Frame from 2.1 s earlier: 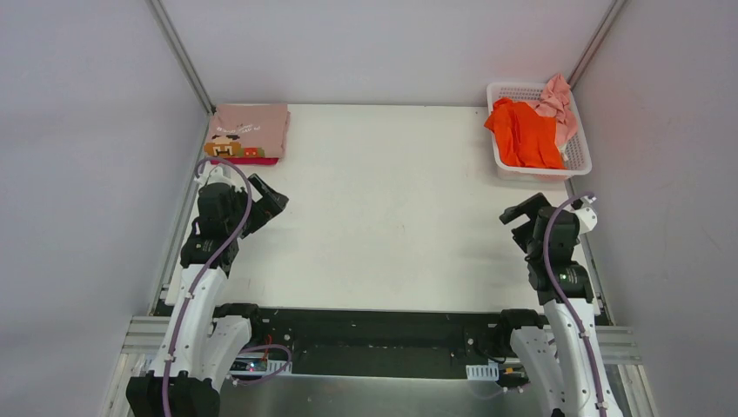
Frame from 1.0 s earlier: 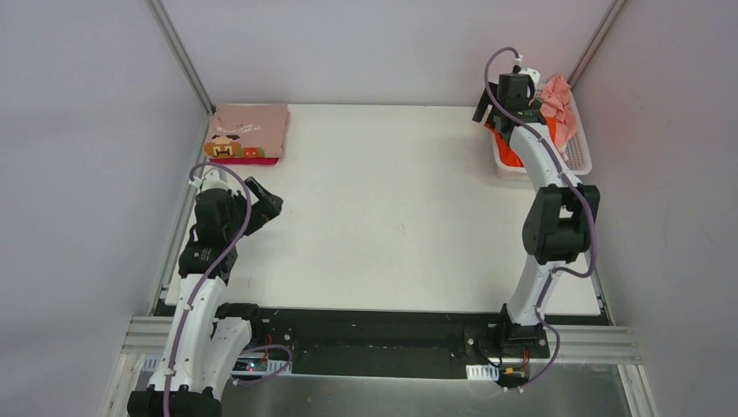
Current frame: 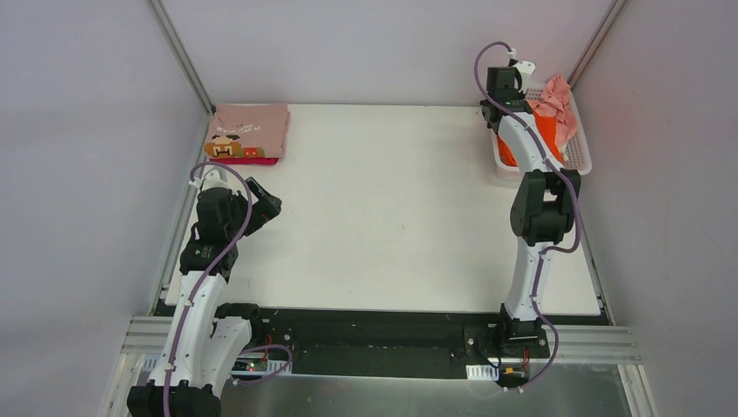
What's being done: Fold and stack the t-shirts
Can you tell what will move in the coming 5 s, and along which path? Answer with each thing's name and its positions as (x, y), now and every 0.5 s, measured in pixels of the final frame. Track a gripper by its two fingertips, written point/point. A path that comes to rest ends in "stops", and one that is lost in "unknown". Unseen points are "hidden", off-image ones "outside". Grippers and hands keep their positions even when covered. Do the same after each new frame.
orange t-shirt: (524, 135) (535, 81) (438, 143) (359, 169) (371, 184) (415, 223) (415, 223) (415, 223) (415, 223) (413, 223) (392, 227)
robot's left gripper: (253, 216)/(278, 199) (254, 216)/(279, 199) (255, 215)/(280, 198) (253, 215)/(276, 195) (253, 220)/(276, 200) (275, 226)/(299, 206) (323, 169)/(349, 160) (348, 168)/(373, 165) (355, 170)/(369, 169) (353, 173)/(353, 173) (313, 198)/(313, 198)
robot's right gripper: (511, 113)/(511, 113) (578, 34)/(579, 34) (468, 28)/(469, 28) (332, 53)/(332, 53) (473, 141)/(475, 142) (499, 188)/(526, 213) (488, 194)/(515, 216) (491, 189)/(516, 212) (491, 189)/(515, 212) (489, 191)/(513, 213) (454, 168)/(482, 182)

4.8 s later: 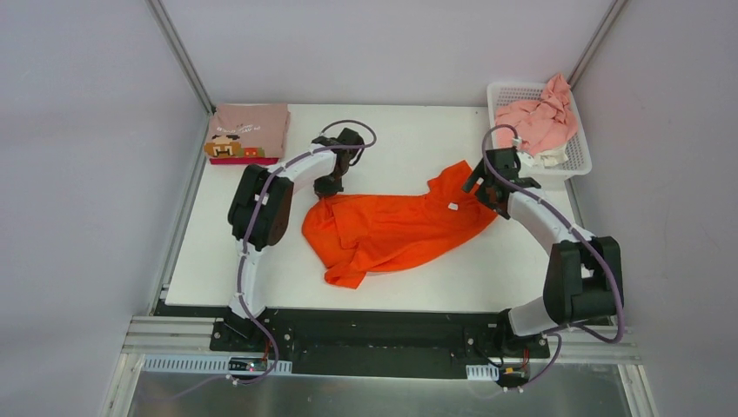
orange t-shirt: (395, 227) (389, 227) (386, 228) (379, 194) (386, 172) (399, 199) (405, 228) (390, 239) stops
robot's left gripper: (321, 196)/(321, 196) (312, 194)/(312, 194) (313, 193)/(313, 193) (308, 169)/(308, 169) (253, 128)/(253, 128) (231, 143)/(231, 143) (267, 122)/(267, 122) (283, 169)/(310, 162) (281, 157)/(311, 146) (292, 205)/(321, 195) (292, 218)/(321, 209)
robot's right gripper: (470, 189)/(498, 207) (440, 155)/(467, 165) (449, 170)/(460, 174) (466, 151)/(467, 151) (525, 108)/(525, 108) (572, 130)/(572, 130) (520, 96)/(520, 96) (452, 127)/(469, 137) (438, 128)/(468, 142) (425, 160)/(451, 174) (418, 146)/(440, 163)

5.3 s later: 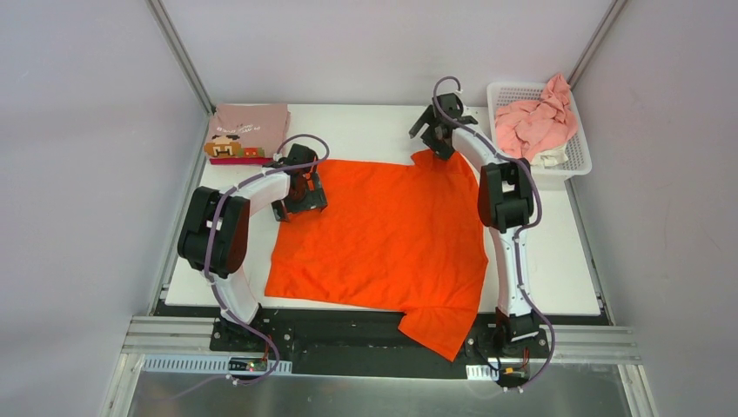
orange t-shirt: (386, 241) (386, 240) (385, 240) (384, 233) (383, 213) (381, 200) (376, 206) (376, 206) (376, 206) (383, 206) (395, 206)
robot's left gripper: (290, 218)/(318, 209) (288, 217)/(317, 208) (292, 202)/(321, 192) (306, 197)/(332, 187) (307, 173)/(332, 160) (302, 171)/(327, 159) (257, 246)/(285, 226) (252, 267)/(279, 244) (251, 263)/(278, 240) (258, 253)/(284, 231) (274, 233)/(300, 214)
robot's right gripper: (414, 137)/(436, 154) (416, 105)/(436, 124) (444, 167)/(472, 184) (442, 190)/(469, 203) (442, 155)/(467, 169) (439, 140)/(465, 153) (447, 200)/(477, 217) (414, 171)/(442, 184) (415, 158)/(440, 172) (437, 156)/(460, 173) (456, 163)/(478, 183)

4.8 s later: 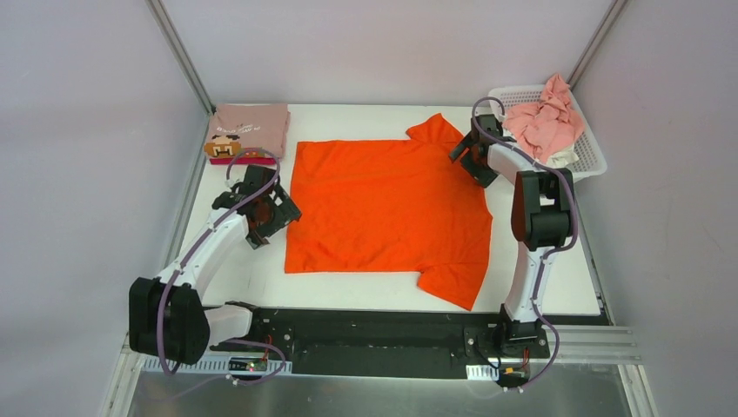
orange t-shirt: (395, 206) (395, 206) (395, 206) (395, 206) (395, 206) (390, 207) (390, 207) (389, 208) (383, 217) (378, 209) (379, 198)
robot's left gripper: (270, 238)/(296, 218) (266, 259)/(291, 236) (276, 284)/(291, 267) (285, 273)/(292, 264) (288, 262)/(288, 262) (278, 257)/(278, 257) (278, 257)/(278, 257) (278, 258)/(278, 258) (271, 268)/(271, 268) (271, 250)/(271, 250) (274, 232)/(274, 232)
robot's right gripper: (456, 163)/(478, 182) (439, 155)/(466, 171) (457, 197)/(484, 217) (466, 210)/(491, 233) (450, 233)/(480, 250) (428, 295)/(460, 298) (438, 305)/(454, 306) (445, 302)/(445, 302) (442, 317)/(442, 317) (444, 258)/(444, 258) (445, 216)/(445, 216)

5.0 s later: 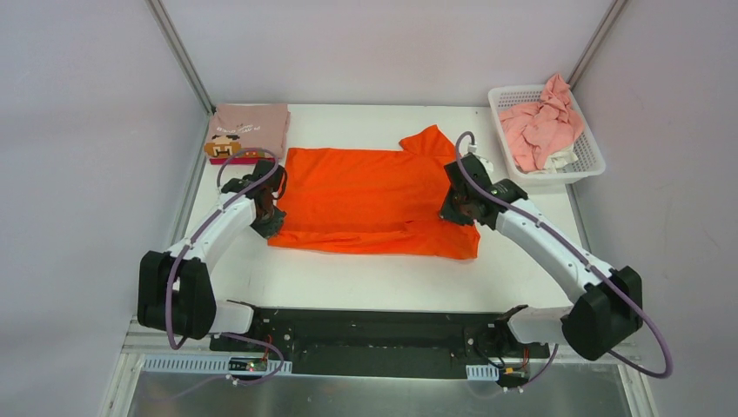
orange t-shirt: (379, 198) (379, 196) (379, 195) (379, 195) (379, 195) (380, 206) (387, 232) (387, 241) stops
robot's left gripper: (274, 232)/(274, 232) (272, 226)/(272, 226) (271, 224)/(277, 218) (256, 214)/(278, 190) (288, 227)/(316, 213) (282, 246)/(309, 231) (281, 273)/(307, 254) (275, 286)/(301, 264) (275, 198)/(303, 179) (280, 185)/(302, 176) (286, 189)/(299, 183)
robot's right gripper: (445, 216)/(445, 216) (442, 203)/(443, 203) (437, 196)/(438, 196) (434, 180)/(464, 194) (432, 214)/(460, 230) (445, 222)/(468, 244) (458, 261)/(480, 286) (462, 266)/(485, 292) (458, 183)/(485, 205) (434, 136)/(463, 149) (428, 149)/(456, 160)

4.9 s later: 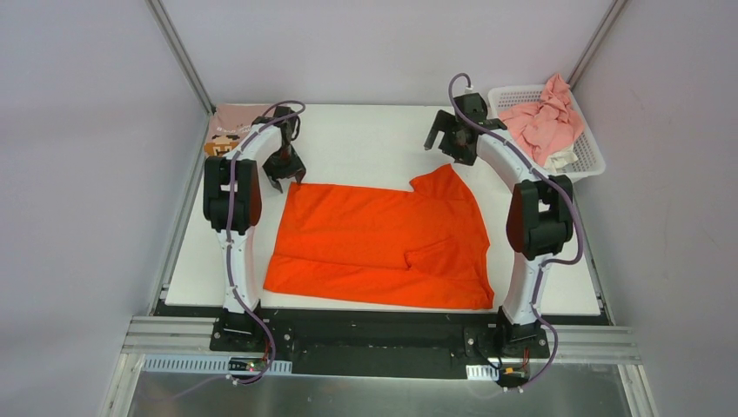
orange t-shirt: (385, 243) (385, 243) (385, 243) (385, 243) (385, 243) (384, 246) (382, 249) (381, 252) (379, 255) (379, 262) (379, 264)
robot's left gripper: (284, 189)/(298, 183) (298, 185)/(298, 185) (298, 185)/(298, 185) (298, 186)/(298, 186) (299, 186)/(299, 186) (299, 193)/(299, 193) (296, 200)/(296, 200) (293, 195)/(293, 195) (293, 200)/(293, 200) (288, 220)/(288, 220) (286, 223)/(286, 223)
robot's right gripper: (428, 148)/(456, 159) (430, 150)/(458, 162) (432, 150)/(456, 160) (438, 159)/(454, 166) (446, 166)/(447, 166) (446, 174)/(446, 174) (455, 192)/(455, 192) (463, 206)/(463, 206) (465, 212)/(465, 212) (466, 233)/(466, 233) (464, 243)/(464, 243)

